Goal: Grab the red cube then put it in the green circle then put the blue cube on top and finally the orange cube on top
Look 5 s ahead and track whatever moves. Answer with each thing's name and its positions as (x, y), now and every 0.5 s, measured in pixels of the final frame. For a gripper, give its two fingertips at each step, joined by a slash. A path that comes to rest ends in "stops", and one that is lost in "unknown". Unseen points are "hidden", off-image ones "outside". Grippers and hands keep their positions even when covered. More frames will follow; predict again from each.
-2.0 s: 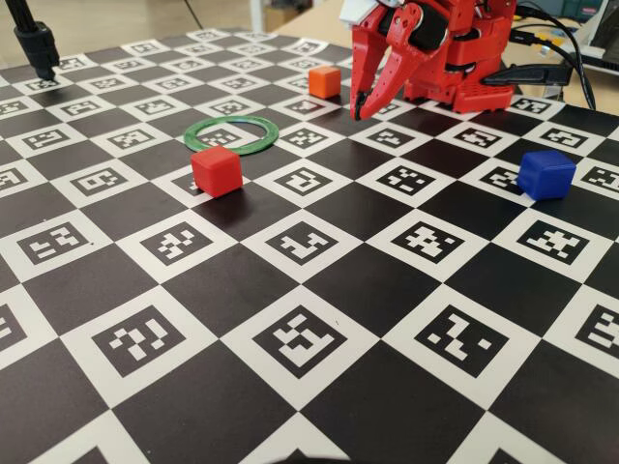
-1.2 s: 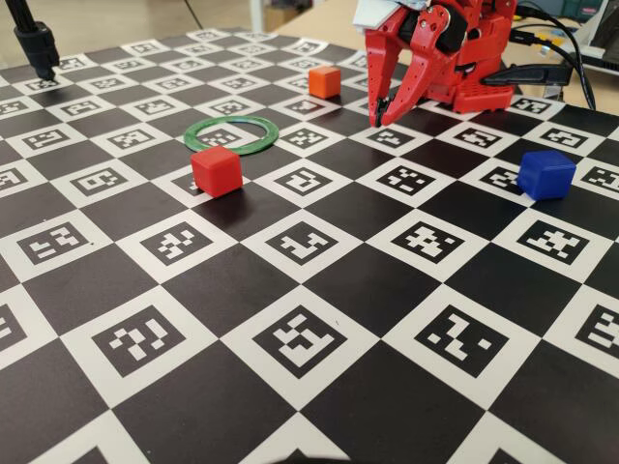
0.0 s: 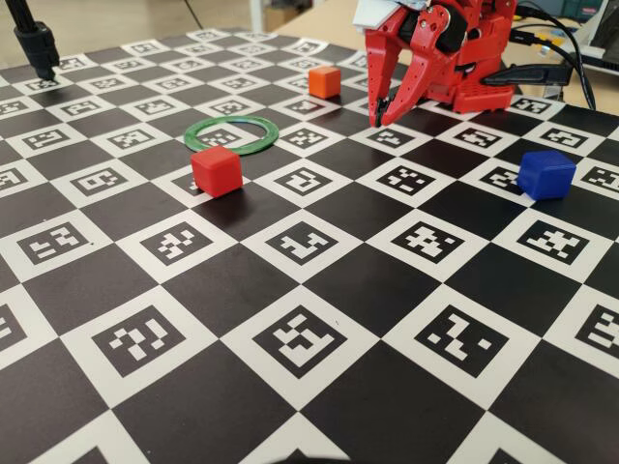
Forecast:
red robot gripper: (384, 125)/(375, 127) (384, 125)/(375, 127) (387, 127)/(378, 128) outside outside outside outside (130, 64)/(227, 68) (125, 116)/(232, 113) (153, 180)/(249, 162) (158, 196)/(251, 174)

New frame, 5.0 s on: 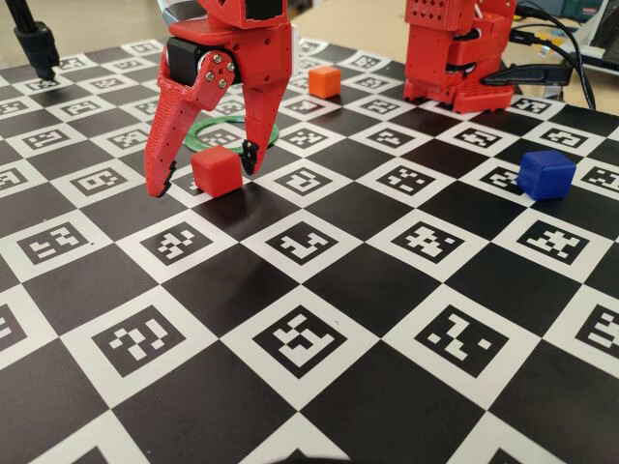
red cube: (217, 172) (217, 172) (217, 172) (222, 152) (228, 133) (233, 113) (231, 40) (228, 44) (223, 69) (230, 99) (232, 112)
red robot gripper: (158, 196)/(251, 174) (154, 201)/(249, 180) (143, 198)/(242, 177) (165, 178)/(246, 160) (188, 157)/(250, 143) (210, 136)/(254, 126) (207, 60)/(250, 55) (204, 62)/(245, 58) (201, 84)/(240, 79) (210, 117)/(246, 110) (213, 130)/(249, 122)

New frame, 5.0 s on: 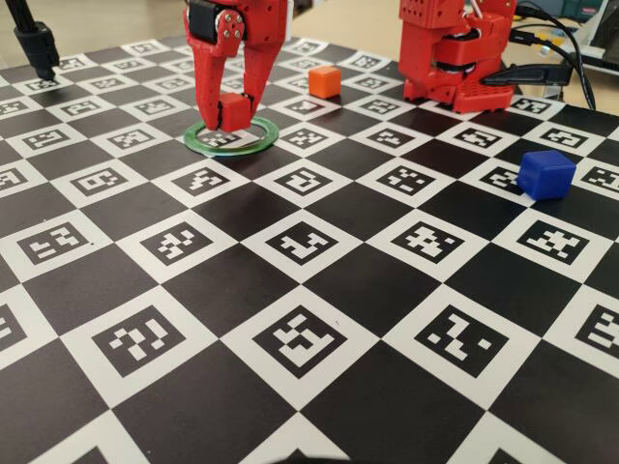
red robot gripper: (213, 130)/(249, 122) (218, 138)/(252, 129) (214, 138)/(251, 129) (177, 136)/(251, 128) (175, 121)/(249, 110) (184, 41)/(266, 45) outside (433, 37)/(489, 38) (526, 76)/(571, 75) (580, 127)/(617, 117) (561, 167)/(604, 149)

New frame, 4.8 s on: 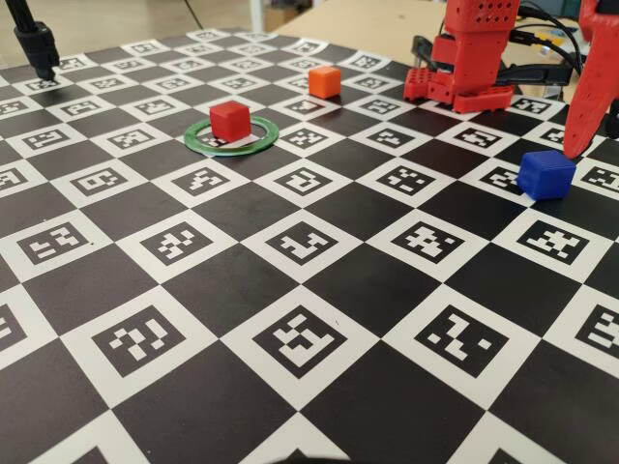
blue cube: (546, 175) (546, 175) (546, 175) (546, 175) (546, 175) (546, 175) (546, 175) (548, 176) (548, 178) (537, 158) (474, 97)
red robot gripper: (572, 158)/(613, 141) (544, 182)/(590, 162) (524, 198)/(573, 174) (515, 198)/(569, 176) (511, 194)/(577, 180) (506, 193)/(580, 185) (495, 196)/(573, 188) (512, 199)/(570, 189) (521, 202)/(568, 193) (512, 184)/(557, 173) (451, 125)/(493, 114)

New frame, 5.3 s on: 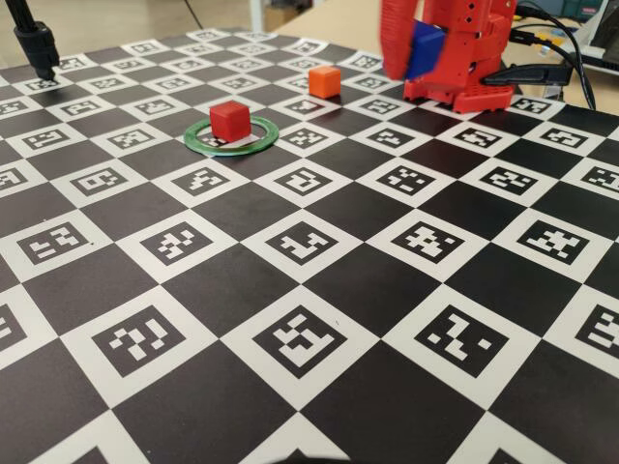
blue cube: (418, 50) (280, 12) (243, 8) (234, 23) (232, 43) (230, 63) (230, 73) (230, 84) (231, 86) stops
red robot gripper: (396, 80)/(435, 68) (256, 33)/(300, 24) (220, 27)/(263, 22) (212, 43)/(254, 37) (210, 63)/(252, 56) (209, 84)/(250, 75) (209, 95)/(249, 86) (210, 105)/(249, 96) (212, 108)/(249, 97) (213, 112)/(250, 99) (215, 114)/(251, 101)

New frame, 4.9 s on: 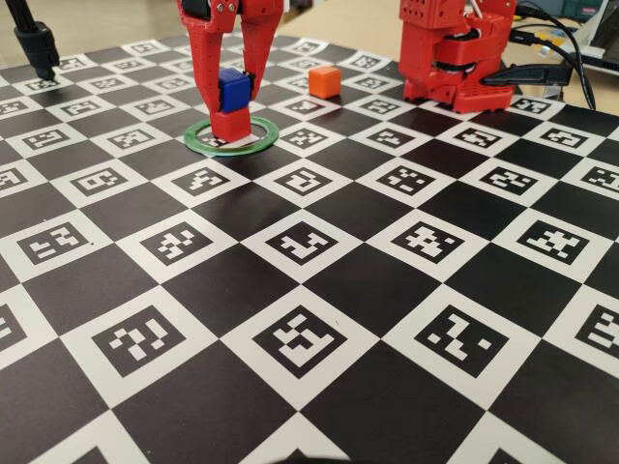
red robot gripper: (215, 114)/(251, 101) (214, 115)/(251, 102) (179, 116)/(251, 102) (178, 116)/(253, 102) outside outside outside outside (275, 36)/(330, 34) (289, 63)/(339, 58) (295, 73)/(342, 68)

